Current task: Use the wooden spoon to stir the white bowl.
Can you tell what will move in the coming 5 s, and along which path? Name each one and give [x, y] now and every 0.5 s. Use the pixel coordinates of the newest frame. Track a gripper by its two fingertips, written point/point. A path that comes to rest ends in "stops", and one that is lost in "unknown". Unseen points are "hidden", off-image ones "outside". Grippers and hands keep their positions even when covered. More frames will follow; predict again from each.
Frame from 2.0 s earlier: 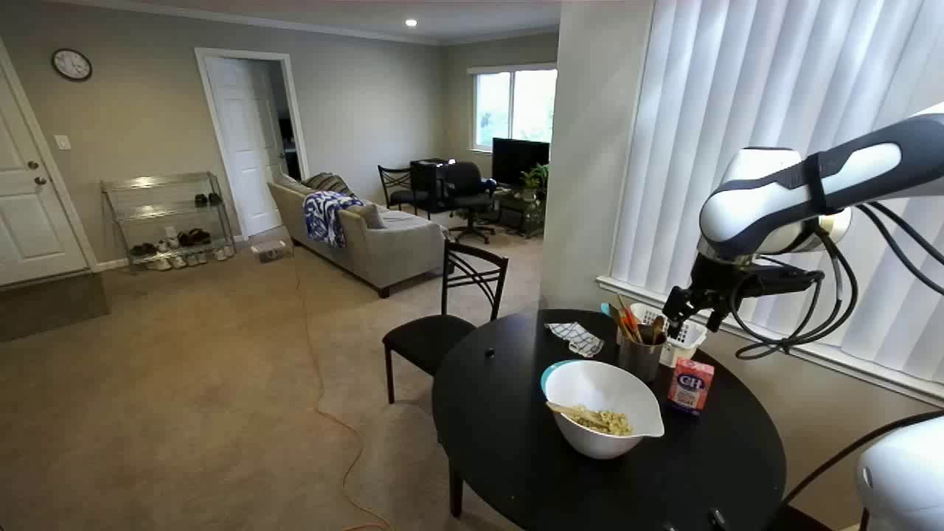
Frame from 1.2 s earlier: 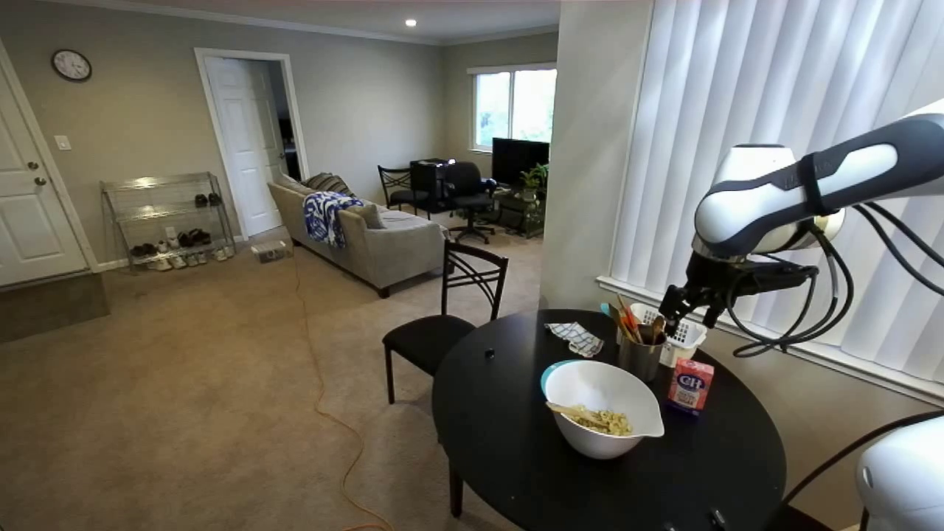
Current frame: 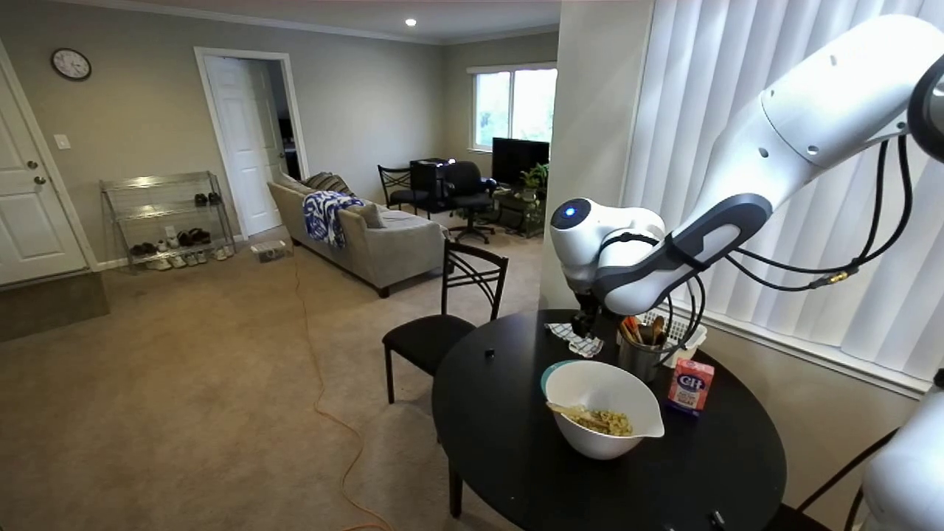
gripper: [613, 306]/[591, 334] [611, 303]/[590, 331] [593, 307]/[573, 336] [569, 331]/[548, 360] [564, 357]/[544, 383] [566, 368]/[547, 395] [562, 369]/[543, 396] [553, 382]/[536, 411] [565, 383]/[547, 411] [562, 389]/[543, 417] [560, 396]/[541, 425]

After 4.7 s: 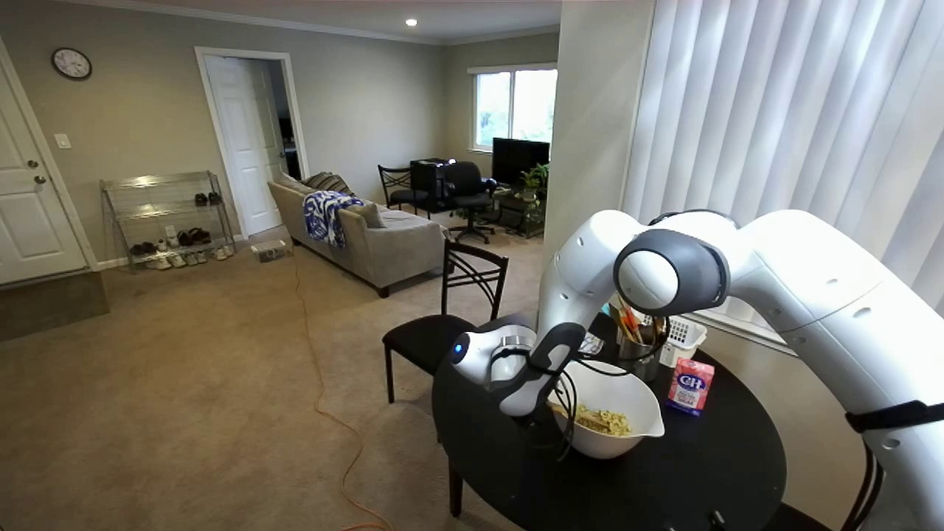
gripper: [559, 392]/[541, 420] [563, 396]/[543, 425] [568, 395]/[546, 421] [568, 394]/[551, 413] [559, 398]/[553, 405] [560, 402]/[557, 405] [570, 403]/[558, 416] [570, 397]/[548, 420] [569, 394]/[547, 419] [573, 395]/[554, 419] [570, 403]/[562, 414]

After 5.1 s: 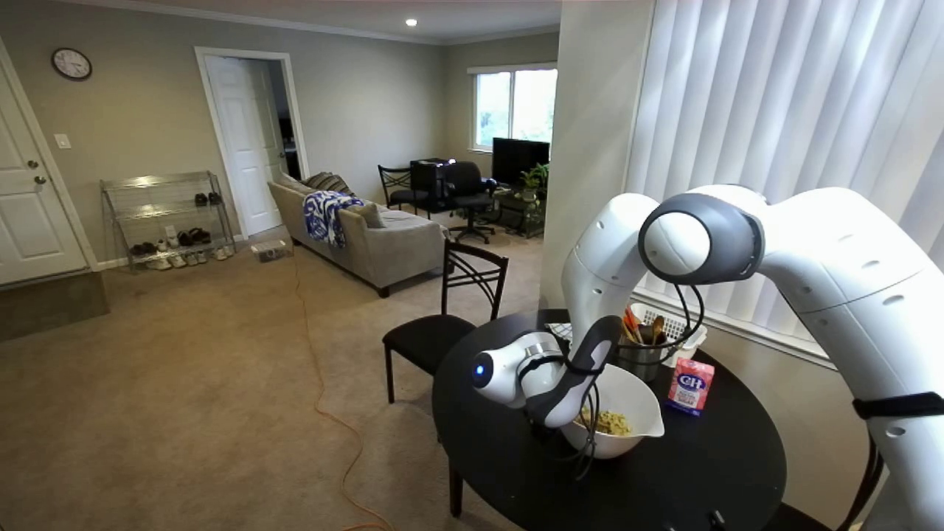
wooden spoon: [580, 420] [580, 420] [579, 420] [578, 420] [578, 420] [582, 414] [587, 407] [593, 399] [597, 396] stops
gripper: [570, 404]/[562, 413] [564, 405]/[561, 409] [563, 405]/[558, 411] [564, 400]/[550, 419] [559, 407]/[555, 412] [563, 396]/[560, 400] [582, 377]/[578, 379] [593, 369]/[588, 370] [598, 368]/[594, 369] [604, 371]/[600, 372] [607, 367]/[603, 368]

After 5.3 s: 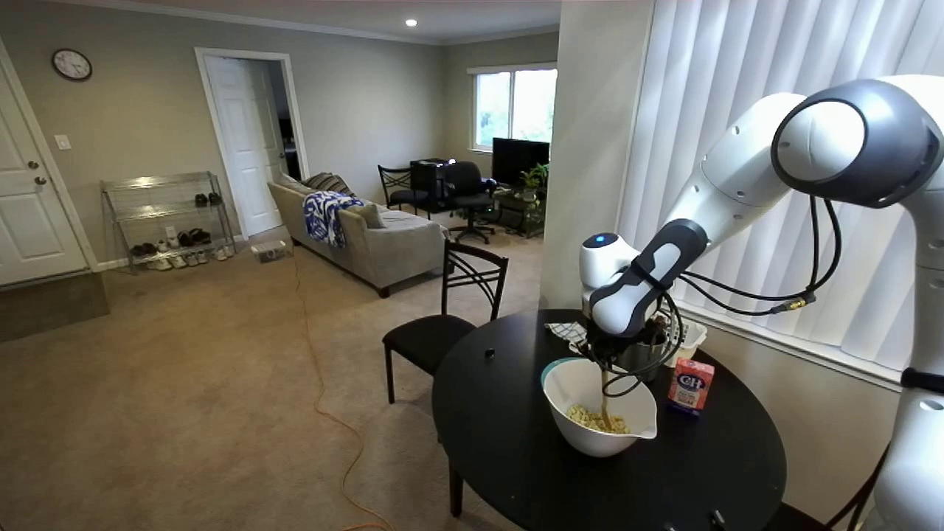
wooden spoon: [605, 400] [594, 397] [588, 396] [587, 396] [586, 398] [590, 399] [597, 399] [603, 400] [592, 400] [575, 396] [597, 402]
gripper: [608, 367]/[604, 368] [601, 371]/[596, 372] [603, 366]/[598, 365] [594, 371]/[589, 370] [595, 375]/[591, 375] [606, 374]/[601, 373] [621, 379]/[616, 379] [613, 378]/[608, 378] [597, 370]/[592, 370] [585, 374]/[580, 373] [606, 384]/[602, 384]

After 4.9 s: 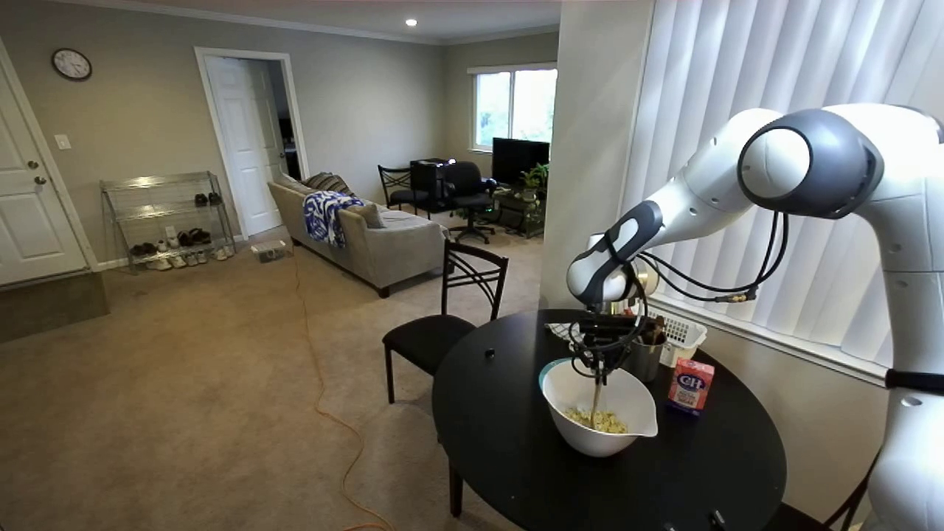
wooden spoon: [594, 401] [613, 407] [596, 406] [583, 402] [569, 398] [579, 403] [606, 403] [594, 401] [582, 400] [576, 399] [592, 402]
gripper: [603, 383]/[598, 383] [619, 386]/[614, 386] [603, 386]/[598, 386] [585, 379]/[580, 378] [579, 373]/[574, 372] [588, 377]/[584, 376] [608, 373]/[603, 373] [613, 381]/[609, 381] [596, 383]/[591, 383] [581, 371]/[577, 370] [595, 372]/[591, 371]

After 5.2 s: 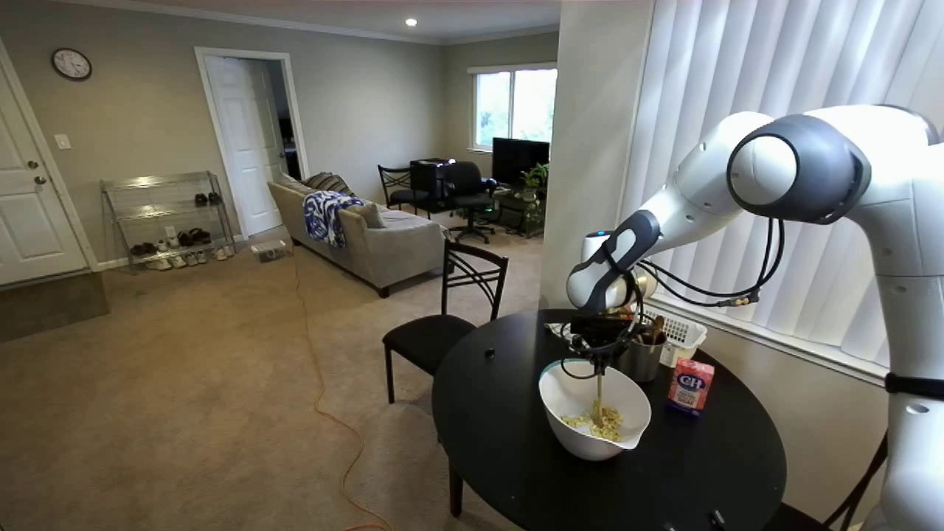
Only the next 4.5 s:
wooden spoon: [599, 403] [603, 412] [585, 412] [581, 408] [582, 404] [601, 407] [605, 410] [592, 409] [579, 409] [572, 407]
gripper: [603, 373]/[598, 373] [608, 392]/[603, 392] [592, 395]/[587, 395] [584, 387]/[579, 386] [586, 380]/[582, 379] [608, 384]/[603, 383] [605, 394]/[601, 394] [590, 395]/[585, 394] [584, 390]/[579, 389] [579, 388]/[574, 387]

